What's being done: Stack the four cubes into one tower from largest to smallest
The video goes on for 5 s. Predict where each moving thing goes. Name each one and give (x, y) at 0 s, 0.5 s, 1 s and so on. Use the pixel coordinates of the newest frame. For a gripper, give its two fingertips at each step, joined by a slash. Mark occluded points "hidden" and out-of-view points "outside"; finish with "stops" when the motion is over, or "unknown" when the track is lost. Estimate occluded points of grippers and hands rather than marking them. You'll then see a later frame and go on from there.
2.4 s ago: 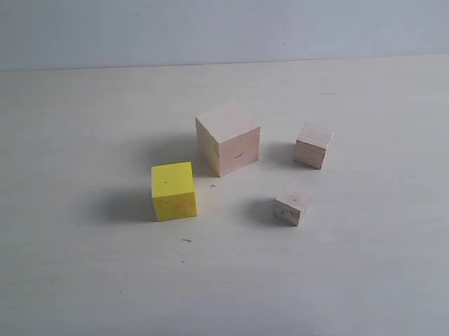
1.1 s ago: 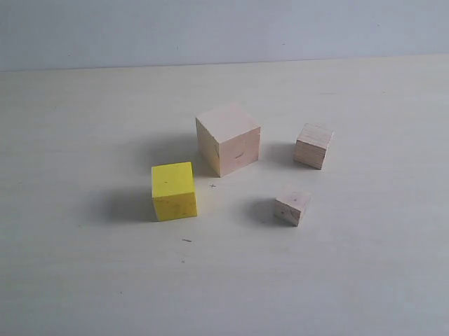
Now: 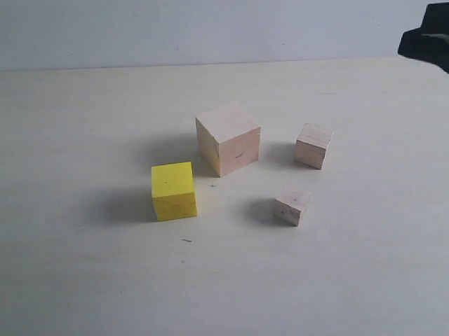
large wooden cube: (228, 139) (228, 139) (228, 139) (228, 139) (228, 139) (228, 139) (228, 139) (222, 141) (215, 143) stops
robot's right gripper: (402, 45)/(402, 45) (321, 95)/(325, 97) (319, 85)/(322, 86) (295, 97)/(295, 97) (290, 67)/(291, 67) (278, 84)/(278, 84) (272, 115)/(273, 115) (255, 129)/(255, 129) (244, 143)/(244, 143) (246, 137)/(246, 137) (239, 95)/(239, 95)

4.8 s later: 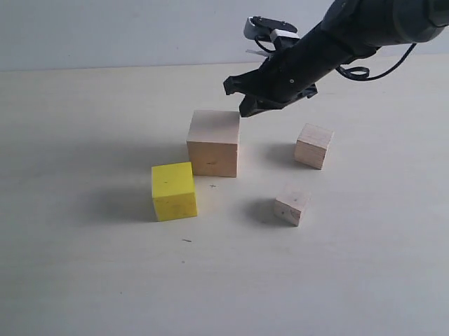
large wooden cube: (213, 144) (213, 144) (213, 144) (213, 145) (213, 147) (211, 149) (211, 150) (210, 153) (209, 155) (209, 158) (208, 160)
yellow cube: (173, 191) (173, 191) (173, 191) (173, 191) (173, 191) (173, 191) (173, 191) (173, 192) (172, 195) (171, 199) (170, 202)
robot's right gripper: (242, 112)/(242, 112) (228, 94)/(229, 94) (225, 108)/(225, 108) (221, 110)/(222, 110) (215, 114)/(215, 114) (210, 114)/(210, 114) (207, 115)/(207, 115) (204, 117)/(204, 117) (195, 124)/(196, 124) (208, 128)/(209, 128) (260, 57)/(261, 57)

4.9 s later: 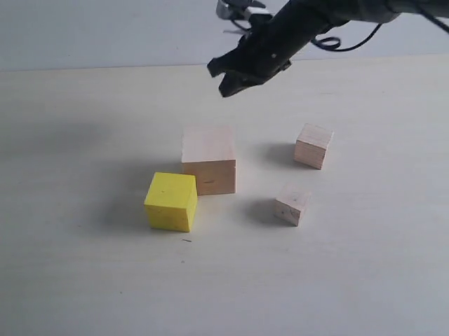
yellow cube: (170, 202) (170, 202) (170, 202) (170, 202) (170, 202) (170, 202) (170, 202) (170, 202) (171, 201) (172, 204) (160, 209)
robot's left gripper: outside outside (8, 158)/(43, 148) (73, 162)/(130, 156) (121, 178)/(175, 174) (145, 188)/(198, 193) (144, 197)/(196, 203) (149, 199)/(201, 205) (151, 212)/(202, 220) (156, 213)/(197, 220) (131, 220)/(172, 233)
robot's right gripper: (225, 89)/(225, 89) (354, 18)/(354, 18) (337, 74)/(337, 74) (366, 109)/(366, 109) (387, 135)/(387, 135) (401, 130)/(401, 130) (428, 128)/(428, 128) (442, 133)/(442, 132) (441, 138)/(442, 138) (441, 141)/(441, 141) (440, 148)/(440, 148)

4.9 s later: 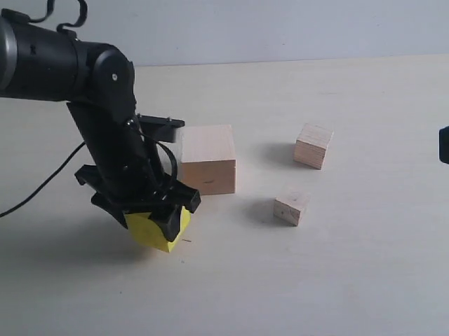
yellow cube: (159, 220) (166, 162) (190, 119) (203, 114) (196, 126) (200, 121) (205, 118) (205, 121) stops
robot's left gripper: (136, 226)/(177, 238) (131, 169)/(163, 197) (177, 106)/(186, 143) (193, 108)/(189, 143) (186, 113)/(179, 148) (189, 107)/(185, 142) (194, 111)/(191, 145) stops
robot's right gripper: (440, 148)/(440, 147) (443, 151)/(443, 151) (442, 159)/(442, 159) (441, 165)/(442, 165) stops

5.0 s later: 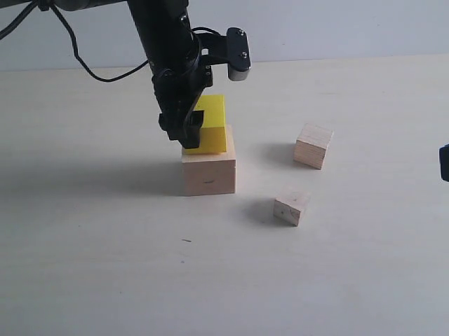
robot's left gripper: (194, 113)/(192, 147) (194, 113)/(192, 147) (193, 113)/(193, 147) (192, 111)/(194, 150) (191, 103)/(195, 142) (189, 91)/(196, 137) (180, 57)/(194, 105) outside/(171, 17) outside outside outside
robot's right gripper: (441, 166)/(442, 166) (441, 167)/(442, 167) (441, 167)/(442, 167) (441, 167)/(442, 167) (441, 167)/(442, 167) (441, 167)/(442, 167) (442, 168)/(442, 168) outside outside outside (416, 60)/(417, 60)

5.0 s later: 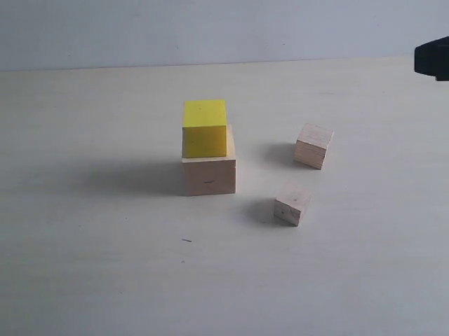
medium wooden cube: (314, 146) (314, 146) (314, 146) (314, 146) (314, 146) (314, 146) (314, 145) (316, 128) (302, 83) (268, 68) (239, 76)
robot's right gripper: (416, 60)/(417, 60) (369, 105)/(372, 104) (330, 115)/(361, 92) (305, 127)/(333, 106) (301, 136)/(321, 111) (308, 155)/(324, 130) (310, 154)/(324, 133) (314, 143)/(331, 124) (301, 90)/(322, 70) (257, 73)/(265, 40) (225, 91)/(226, 63)

